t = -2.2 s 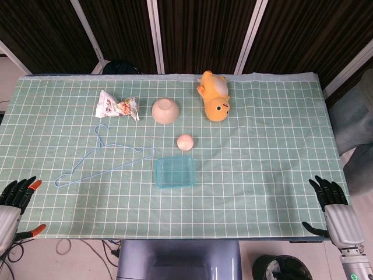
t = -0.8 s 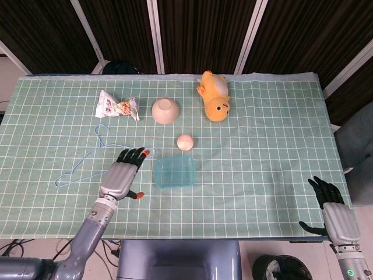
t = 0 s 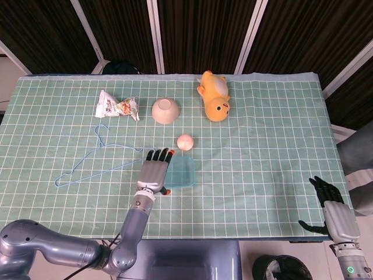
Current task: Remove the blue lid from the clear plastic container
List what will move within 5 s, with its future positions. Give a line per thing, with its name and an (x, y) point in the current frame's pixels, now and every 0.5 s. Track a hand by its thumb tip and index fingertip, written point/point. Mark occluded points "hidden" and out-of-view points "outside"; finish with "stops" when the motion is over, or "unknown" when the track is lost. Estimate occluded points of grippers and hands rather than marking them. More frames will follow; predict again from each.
blue plastic lid: (175, 172) (175, 172) (177, 173) (178, 175) (181, 181) (183, 185) (181, 185) (185, 186) (191, 189) (195, 191) (195, 191)
clear plastic container: (175, 173) (175, 173) (177, 174) (178, 177) (181, 182) (183, 186) (181, 186) (185, 187) (191, 190) (195, 192) (194, 192)
left robot hand: (170, 192)/(174, 151) (174, 192)/(177, 153) (178, 192)/(181, 153) (176, 194)/(185, 156) (176, 198)/(192, 163) (176, 201)/(195, 167) (173, 201)/(192, 167) (176, 201)/(196, 168) (182, 204)/(202, 172) (186, 206)/(206, 174) (186, 206)/(206, 174)
right robot hand: (298, 221)/(309, 178) (298, 222)/(308, 180) (298, 222)/(308, 180) (297, 222)/(307, 180) (270, 224)/(275, 182) (240, 227)/(241, 184) (223, 227)/(225, 186) (215, 222)/(218, 181) (211, 219)/(216, 178) (208, 217)/(214, 177) (204, 212)/(212, 172)

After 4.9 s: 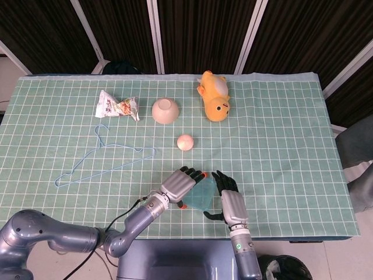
blue plastic lid: (195, 191) (194, 190) (194, 188) (193, 188) (193, 186) (192, 183) (196, 188) (196, 184) (200, 182) (199, 178) (206, 174)
clear plastic container: (195, 192) (193, 191) (193, 190) (192, 190) (192, 190) (191, 190) (194, 192) (192, 191) (193, 194) (188, 198) (183, 203)
left robot hand: (186, 206)/(206, 174) (185, 205)/(205, 173) (184, 205)/(204, 172) (184, 203)/(204, 172) (183, 203)/(204, 172) (182, 204)/(203, 173) (188, 208)/(209, 173) (185, 205)/(208, 173) (181, 205)/(203, 171) (175, 199)/(197, 163) (170, 194)/(191, 158)
right robot hand: (204, 212)/(212, 173) (202, 210)/(213, 171) (203, 207)/(217, 168) (202, 205)/(217, 166) (201, 202)/(219, 164) (200, 196)/(221, 159) (207, 199)/(225, 161) (209, 196)/(213, 180) (216, 191)/(213, 186) (217, 183)/(216, 179) (220, 173)/(218, 169)

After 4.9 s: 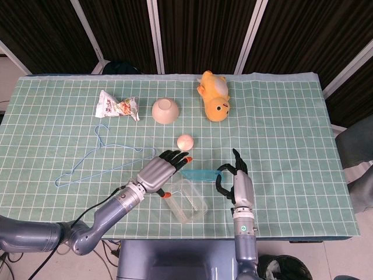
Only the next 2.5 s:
blue plastic lid: (202, 175) (218, 169) (223, 159) (219, 149) (214, 150) (214, 150)
clear plastic container: (185, 201) (178, 207) stops
left robot hand: (171, 195)/(192, 159) (163, 189)/(183, 151) (148, 184)/(163, 143) (129, 185)/(140, 142) (98, 199)/(104, 155) (69, 212)/(70, 167)
right robot hand: (219, 175)/(218, 170) (224, 168)/(224, 159) (228, 160)/(237, 137) (235, 159)/(253, 126) (262, 178)/(276, 141) (287, 198)/(297, 155)

